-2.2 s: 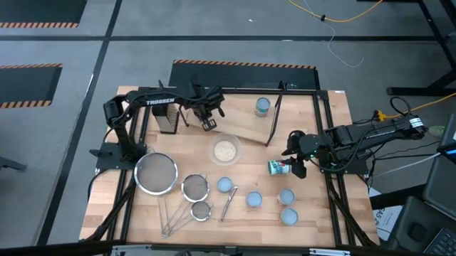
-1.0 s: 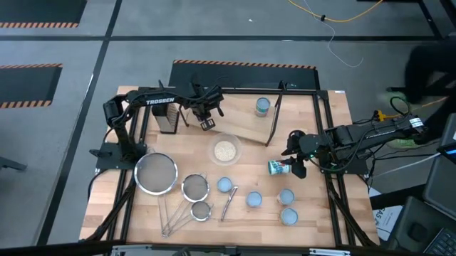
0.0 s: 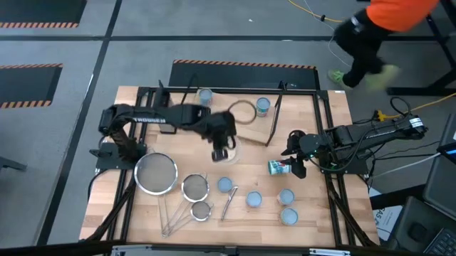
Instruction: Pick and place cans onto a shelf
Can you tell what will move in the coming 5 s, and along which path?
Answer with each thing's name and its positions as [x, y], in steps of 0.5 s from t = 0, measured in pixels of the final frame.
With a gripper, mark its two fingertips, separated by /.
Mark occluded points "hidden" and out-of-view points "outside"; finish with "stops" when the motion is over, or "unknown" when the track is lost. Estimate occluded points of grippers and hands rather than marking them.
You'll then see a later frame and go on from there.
blue-lidded can: [224, 185] hidden [224, 185] [224, 185] [224, 185] [224, 185] [228, 185] hidden hidden hidden [221, 121]
robot's left gripper: [228, 142]/[229, 146] [224, 183]/[224, 187] [225, 193]/[225, 197] [225, 190]/[225, 194] [226, 189]/[226, 192] [224, 189]/[224, 191] [228, 192]/[228, 193] [236, 177]/[236, 177] [231, 142]/[231, 142] [222, 127]/[222, 128] [217, 126]/[217, 126]

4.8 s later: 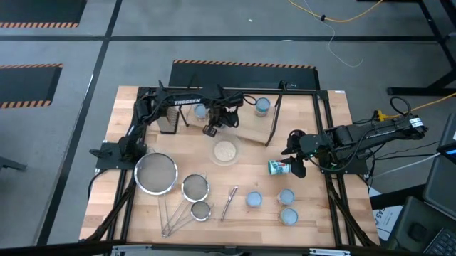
robot's left gripper: [218, 127]/[218, 127] [216, 125]/[216, 125] [217, 124]/[216, 126] [217, 123]/[215, 126] [219, 120]/[217, 123] [216, 129]/[215, 132] [209, 155]/[209, 159] [212, 169]/[211, 173] stops
robot's right gripper: [281, 162]/[281, 154] [281, 162]/[281, 154] [280, 162]/[281, 154] [281, 162]/[281, 154] [280, 162]/[282, 154] [278, 162]/[280, 155] [265, 177]/[265, 170] [256, 199]/[256, 192] [251, 210]/[251, 202] [250, 209]/[251, 201] [252, 207]/[253, 198]

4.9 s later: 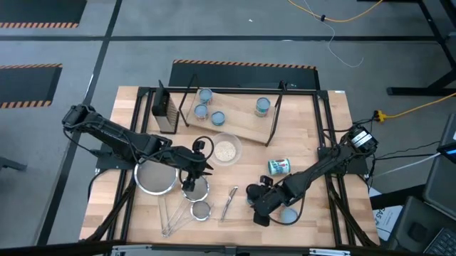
blue-lidded can with red label: [254, 199] [255, 198] [255, 197] hidden hidden hidden [238, 116] [241, 120] stops
robot's left gripper: [214, 170]/[213, 174] [214, 170]/[213, 174] [214, 170]/[213, 174] [214, 167]/[213, 171] [214, 165]/[214, 170] [214, 165]/[214, 170] [215, 162]/[214, 166] [215, 159]/[215, 163] [216, 153]/[216, 157] [216, 149]/[217, 153] [226, 134]/[226, 138]
robot's right gripper: [251, 207]/[252, 199] [253, 205]/[254, 199] [253, 202]/[253, 202] [249, 202]/[249, 202] [240, 184]/[240, 184] [235, 147]/[235, 147] [239, 118]/[239, 118] [243, 123]/[243, 123] [243, 126]/[242, 125] [243, 127]/[242, 124] [251, 115]/[250, 113]

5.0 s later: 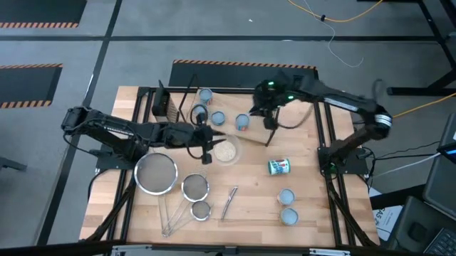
blue-lidded can with red label: [242, 122] [242, 122] hidden hidden hidden hidden hidden hidden hidden hidden [223, 100]
robot's left gripper: [226, 134]/[226, 138] [242, 120]/[242, 124] [251, 121]/[252, 125] [244, 126]/[244, 129] [243, 126]/[243, 130] [245, 121]/[245, 124] [243, 122]/[243, 126] [242, 124]/[242, 124] [241, 111]/[241, 112] [224, 99]/[224, 99] [226, 103]/[226, 103]
robot's right gripper: [251, 115]/[250, 113] [274, 117]/[274, 114] [278, 128]/[278, 126] [281, 133]/[281, 130] stops

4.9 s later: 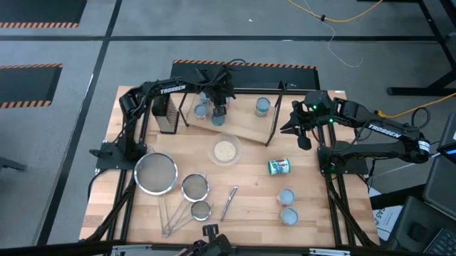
robot's left gripper: [226, 103]/[226, 103] [226, 103]/[226, 104] [228, 100]/[228, 102] [227, 110]/[228, 113] [232, 124]/[232, 127] [232, 124]/[232, 128] [232, 125]/[232, 128] [232, 125]/[232, 128] [232, 130]/[232, 133] [242, 153]/[242, 156] [253, 167]/[253, 170]
robot's right gripper: [281, 133]/[281, 130] [281, 133]/[281, 130] [287, 135]/[287, 133] [300, 145]/[300, 143] [295, 156]/[295, 155] [293, 163]/[294, 162] [293, 164]/[293, 162] [287, 167]/[288, 166] stops

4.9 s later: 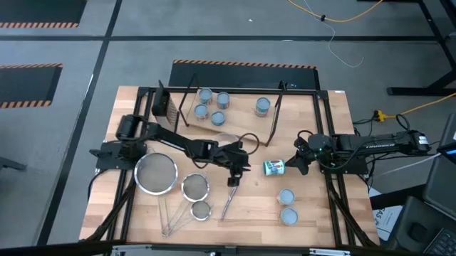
teal-labelled can: [274, 168] [274, 168] [273, 168] [271, 168] [269, 168] [267, 164] [267, 161] [276, 152] [284, 152] stops
robot's right gripper: [285, 165]/[285, 164] [285, 166]/[285, 164] [284, 165]/[285, 163] [281, 165]/[282, 163] [277, 165]/[278, 163] [275, 164]/[276, 164] [273, 165]/[273, 165] [282, 156]/[282, 156] [293, 156]/[293, 156] [291, 161]/[291, 161] [288, 164]/[288, 163]

